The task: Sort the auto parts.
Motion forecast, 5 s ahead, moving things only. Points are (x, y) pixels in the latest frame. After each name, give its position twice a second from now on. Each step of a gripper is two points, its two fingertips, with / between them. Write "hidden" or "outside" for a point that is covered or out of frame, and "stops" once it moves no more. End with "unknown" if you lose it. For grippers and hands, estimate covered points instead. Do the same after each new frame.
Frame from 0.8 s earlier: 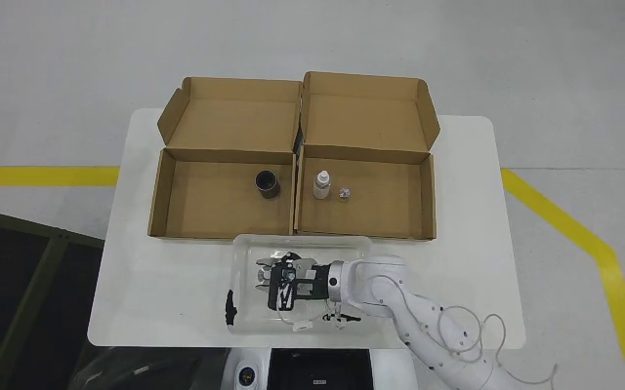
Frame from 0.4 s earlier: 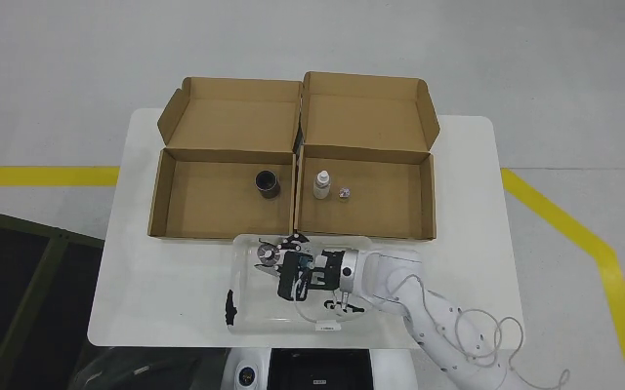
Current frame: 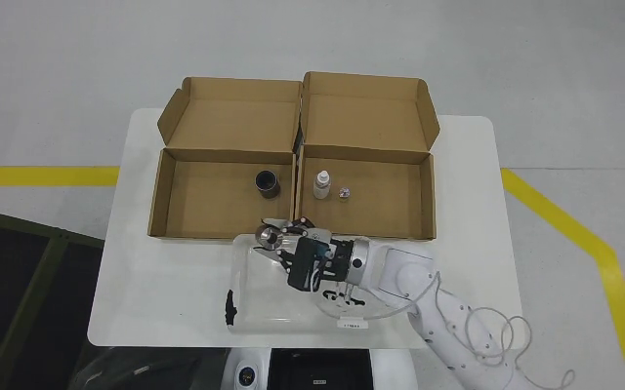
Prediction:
silver cylindrical metal part: (269, 236) (272, 217) (271, 206) (264, 203) (255, 205) hidden hidden hidden hidden hidden hidden
robot's right gripper: (255, 247)/(262, 224) (257, 226)/(266, 202) (259, 213)/(269, 190) (250, 209)/(259, 187) (238, 213)/(244, 193) (236, 211)/(241, 193) (243, 213)/(246, 195) (247, 215)/(250, 199) (248, 218)/(250, 201) (241, 220)/(243, 194) (224, 217)/(226, 185)

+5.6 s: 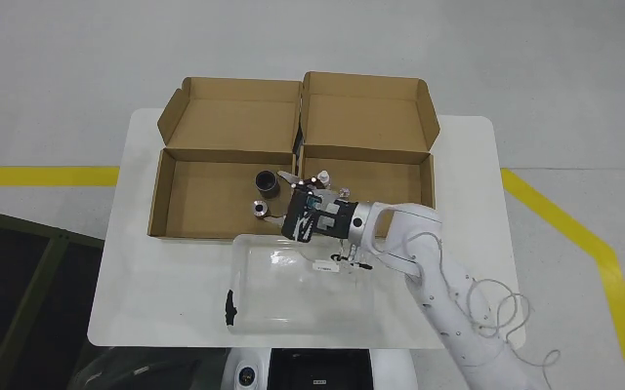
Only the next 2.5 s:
robot's right gripper: (266, 222)/(281, 173) (329, 236)/(370, 171) (392, 234)/(447, 181) (405, 231)/(462, 183) (405, 231)/(462, 183) unknown

